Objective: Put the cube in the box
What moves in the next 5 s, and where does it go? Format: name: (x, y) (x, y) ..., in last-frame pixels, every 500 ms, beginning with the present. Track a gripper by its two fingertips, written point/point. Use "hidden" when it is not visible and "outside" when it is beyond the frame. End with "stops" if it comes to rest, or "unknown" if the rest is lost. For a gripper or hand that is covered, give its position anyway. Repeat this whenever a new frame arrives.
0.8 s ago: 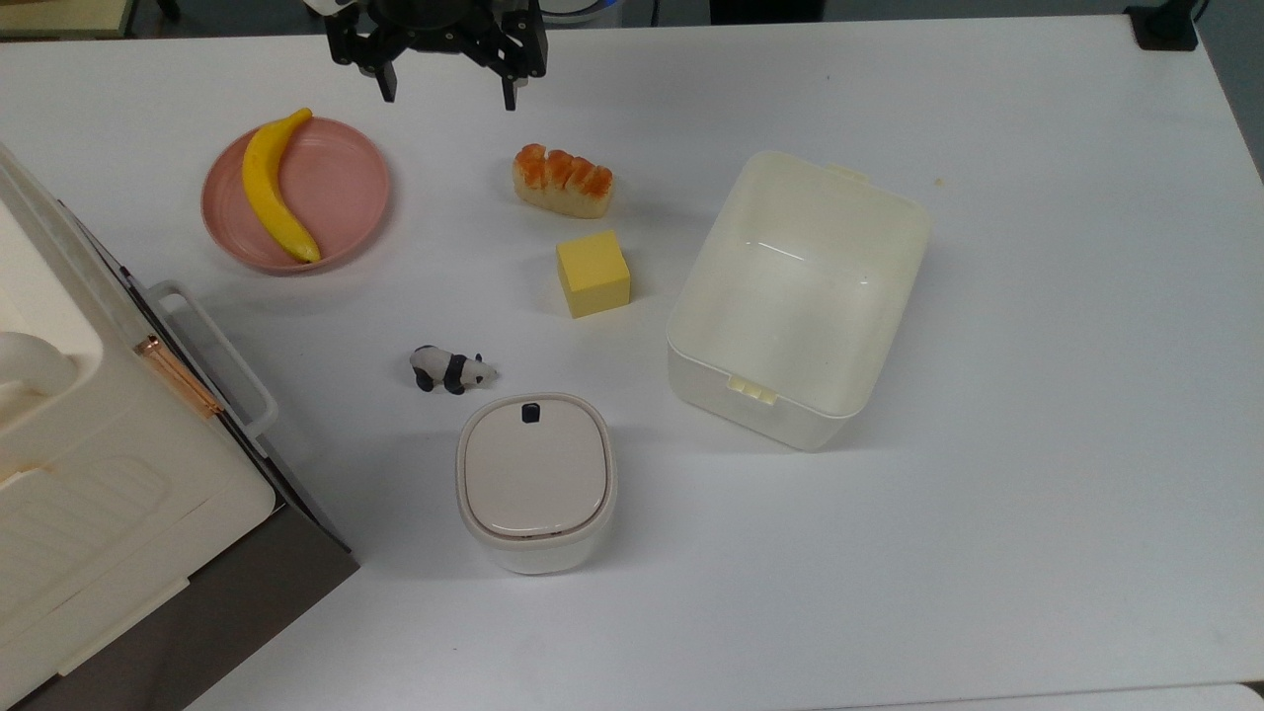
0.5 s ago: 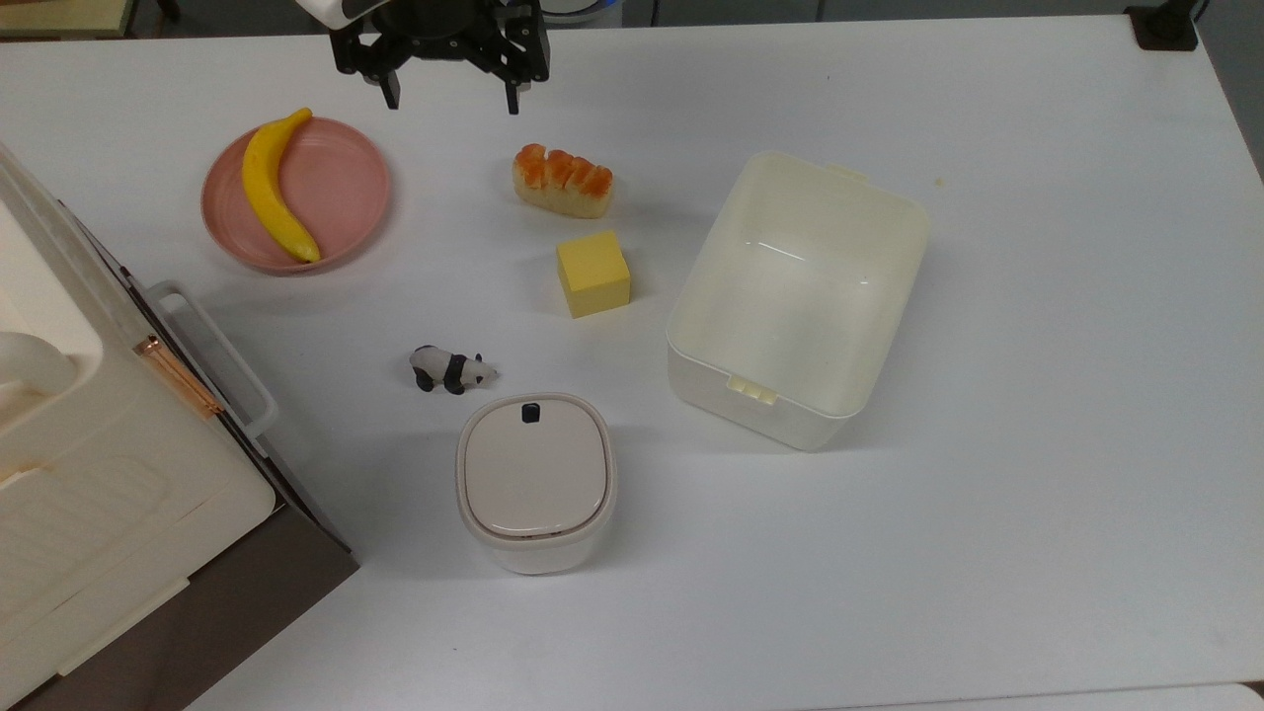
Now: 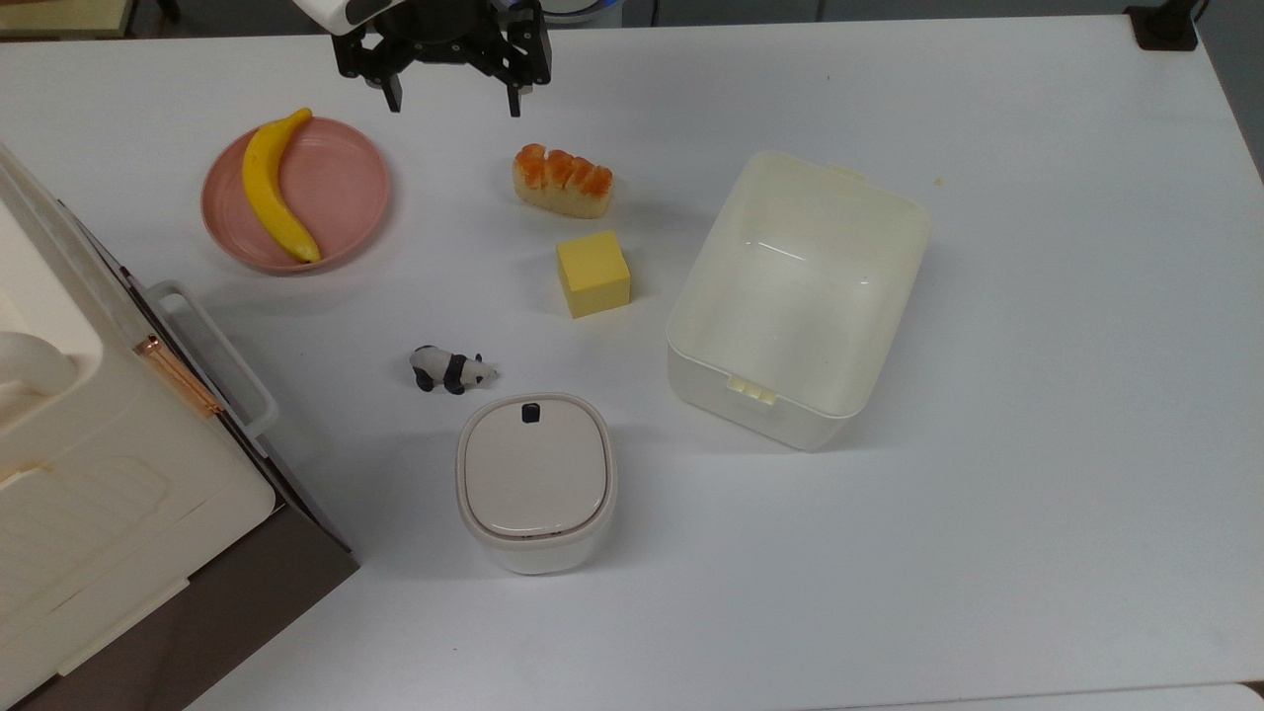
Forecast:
yellow cube: (593, 273) (593, 273) (593, 273) (593, 273) (593, 274) (591, 277) (591, 277) (596, 276) (597, 251) (603, 191) (722, 217)
gripper: (403, 102)/(511, 107) (398, 103)/(507, 106) (432, 129)/(530, 108) (513, 187)/(600, 159) (526, 247)/(604, 220) (534, 258)/(611, 230) (531, 235)/(610, 206) (546, 253)/(620, 223) (571, 251)/(616, 232) (565, 170)/(615, 146) (692, 199)/(748, 176)

